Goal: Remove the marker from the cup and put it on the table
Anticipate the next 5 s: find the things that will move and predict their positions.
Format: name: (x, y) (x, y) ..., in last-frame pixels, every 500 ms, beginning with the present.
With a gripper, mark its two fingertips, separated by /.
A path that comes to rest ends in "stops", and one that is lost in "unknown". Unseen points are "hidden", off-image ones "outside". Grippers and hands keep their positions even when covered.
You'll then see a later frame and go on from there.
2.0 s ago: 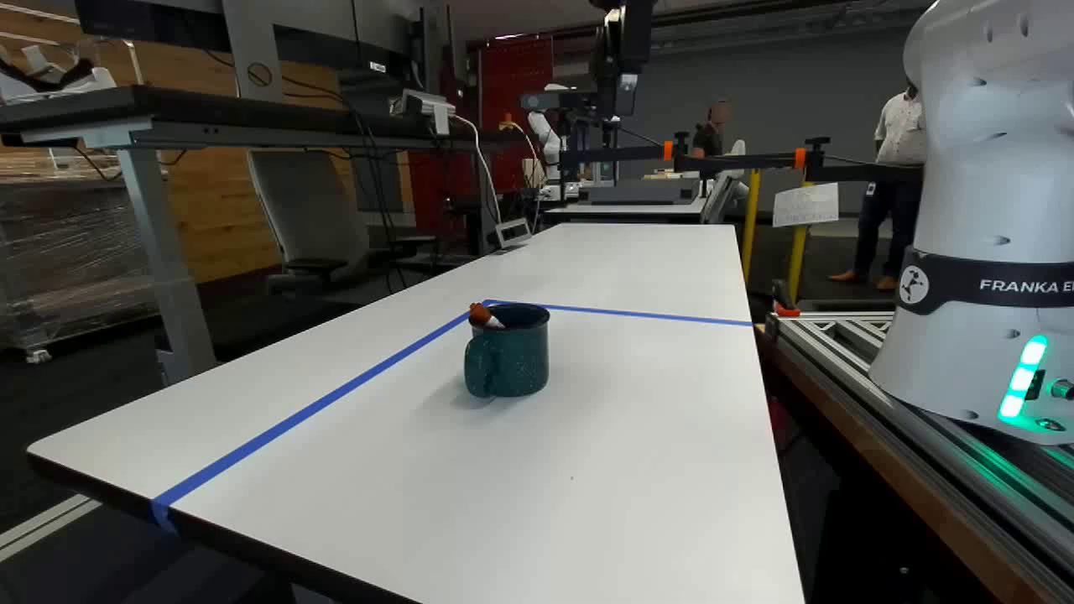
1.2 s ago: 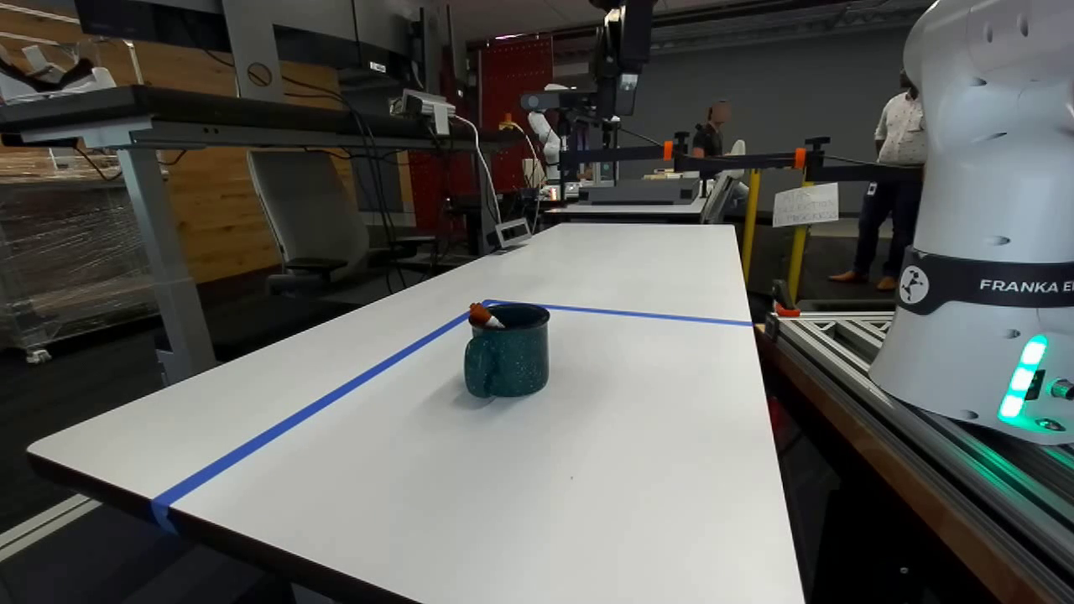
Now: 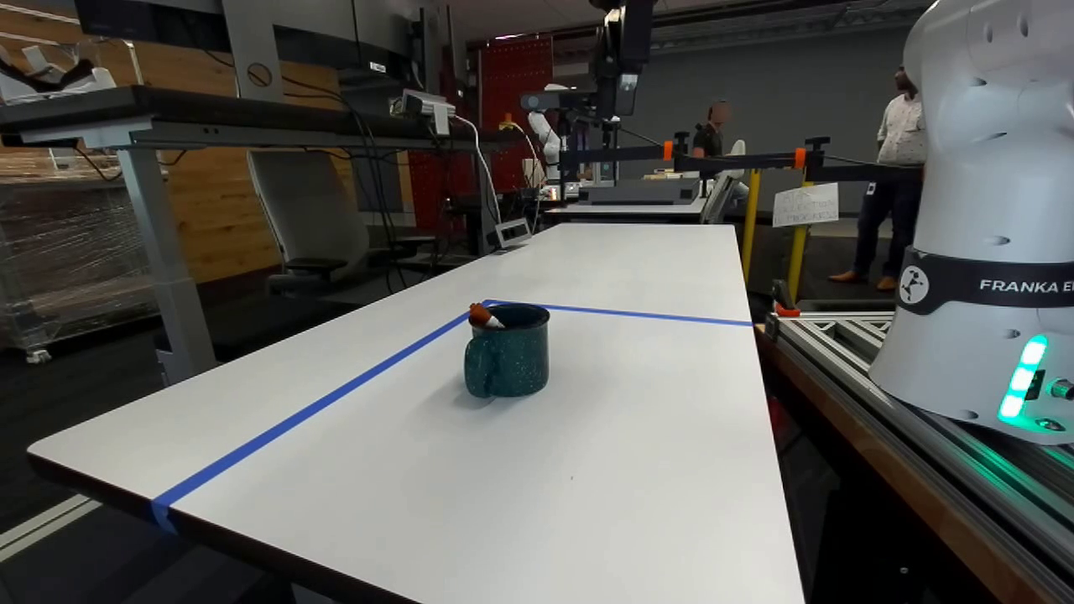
gripper: (604, 118)/(622, 117) (604, 118)/(622, 117) (604, 118)/(622, 116) (582, 138)/(597, 142) (550, 181)/(566, 190) (534, 217)/(552, 230) (527, 219)/(544, 234) (509, 244)/(522, 261) (488, 262)/(496, 279) (484, 293)/(489, 307) (476, 310)/(481, 323)

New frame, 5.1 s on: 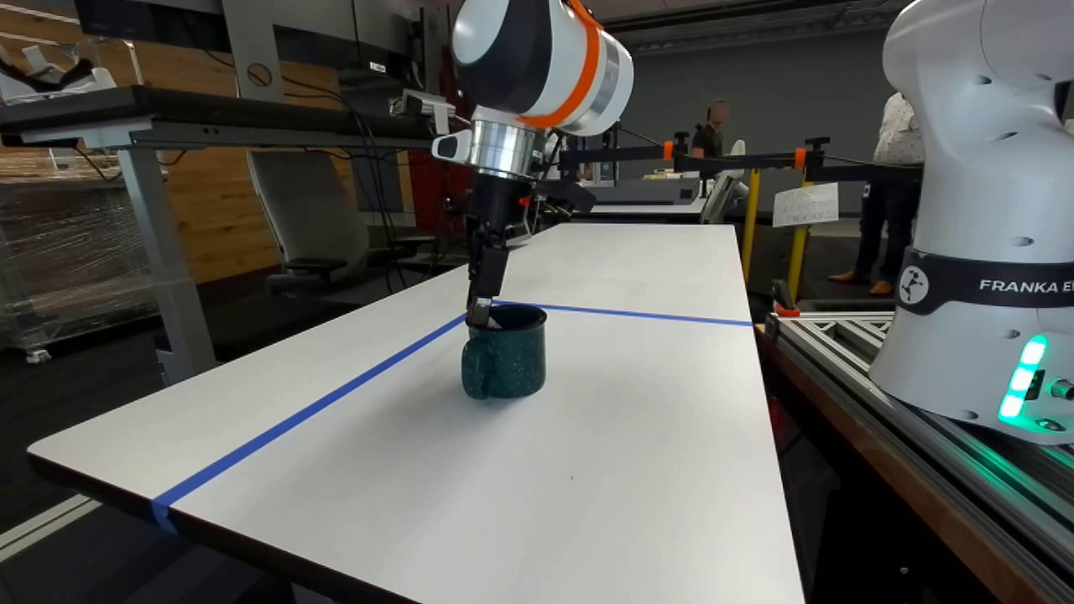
white marker with orange-brown cap: (502, 337) (500, 337) (500, 337) (504, 296) (517, 258) (546, 260) (564, 294) (555, 313) (545, 329) (546, 321) (552, 310)
gripper: (475, 310)/(479, 323) (471, 313)/(473, 321) (469, 317)/(470, 321) (470, 291)/(472, 296) (480, 220)/(481, 222) (527, 240)/(527, 242) (543, 286)/(542, 289) (532, 308)/(531, 311) (514, 309)/(513, 318) (507, 280)/(501, 295) (508, 242)/(494, 249)

